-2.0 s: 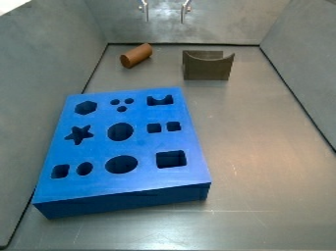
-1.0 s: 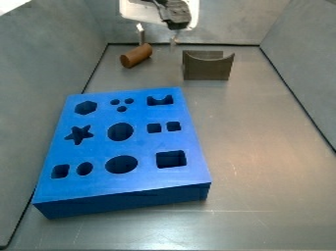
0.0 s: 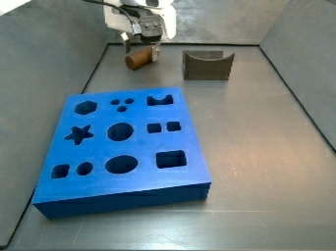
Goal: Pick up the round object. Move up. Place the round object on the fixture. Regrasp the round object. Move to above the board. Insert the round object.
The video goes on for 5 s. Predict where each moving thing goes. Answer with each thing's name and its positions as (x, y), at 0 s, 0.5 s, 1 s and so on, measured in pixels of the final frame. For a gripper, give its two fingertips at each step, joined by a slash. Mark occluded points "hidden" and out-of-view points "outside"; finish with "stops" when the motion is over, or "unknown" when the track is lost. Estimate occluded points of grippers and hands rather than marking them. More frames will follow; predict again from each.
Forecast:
brown cylinder: (141, 58) (140, 58) (139, 57) (138, 56) (139, 49) (139, 37) (137, 19) (137, 3) (147, 5) (158, 7) (173, 8)
gripper: (154, 60)/(130, 54) (147, 59)/(136, 56) (147, 59)/(136, 56) (146, 59)/(135, 56) (146, 52)/(135, 49) (146, 38)/(135, 36) (145, 19)/(133, 17) (144, 0)/outside (156, 3)/(140, 3) (170, 6)/(153, 6) (185, 7)/(168, 8)

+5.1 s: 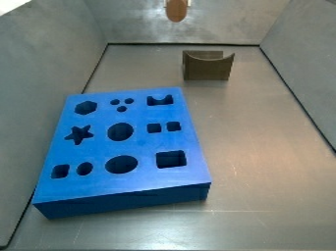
brown cylinder: (176, 8) (187, 3) (197, 3) (205, 5) (207, 23) (207, 41) (208, 50) stops
gripper: (188, 7)/(171, 8) (197, 3)/(181, 4) (205, 3)/(190, 3) (216, 3)/(200, 3) (215, 25)/(201, 25) (214, 49)/(201, 49) (215, 54)/(201, 53) (226, 43)/(195, 42) (231, 20)/(198, 19) (237, 6)/(201, 3) (242, 3)/outside

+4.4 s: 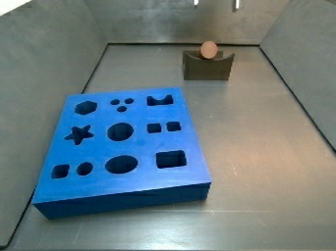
gripper: (235, 11)/(200, 8) (241, 2)/outside (241, 3)/outside (240, 4)/outside (238, 4)/outside (237, 3)/outside (237, 1)/outside outside outside outside outside

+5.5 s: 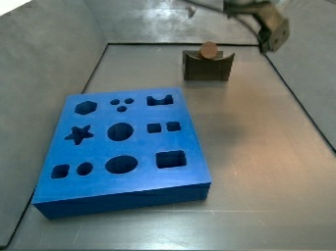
brown cylinder: (207, 51) (207, 51) hidden hidden hidden (192, 15) hidden hidden hidden (173, 3) (172, 13)
gripper: (226, 19)/(192, 18) (223, 40)/(191, 41) (222, 55)/(192, 56) (215, 58)/(197, 58) (205, 41)/(192, 41) (199, 15)/(184, 14) outside outside outside outside (184, 18)/(159, 17)

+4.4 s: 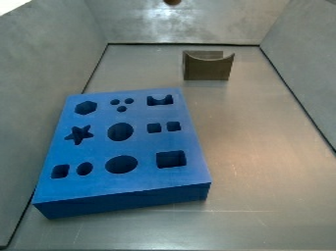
brown cylinder: (173, 1) (173, 11) (172, 22) (172, 30) (166, 35) (147, 48) (130, 68) (128, 85) (128, 92) (121, 98) (118, 103)
gripper: outside (184, 15)/(159, 13) (187, 27)/(161, 25) (188, 30)/(161, 27) (185, 33)/(158, 30) (161, 47)/(131, 44) (142, 74)/(113, 70) (144, 89)/(117, 86) (143, 96)/(116, 93) (135, 102)/(109, 99) (135, 108)/(110, 105)

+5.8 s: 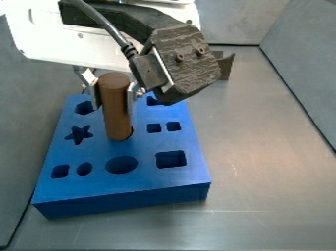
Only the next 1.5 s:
brown cylinder: (117, 106) (112, 116) (107, 125) (104, 130)
blue board with shaped holes: (123, 146) (117, 148) (110, 151) (107, 152)
gripper: (129, 111)/(104, 108) (122, 126)/(98, 124) (117, 133)/(94, 131) (117, 133)/(95, 132)

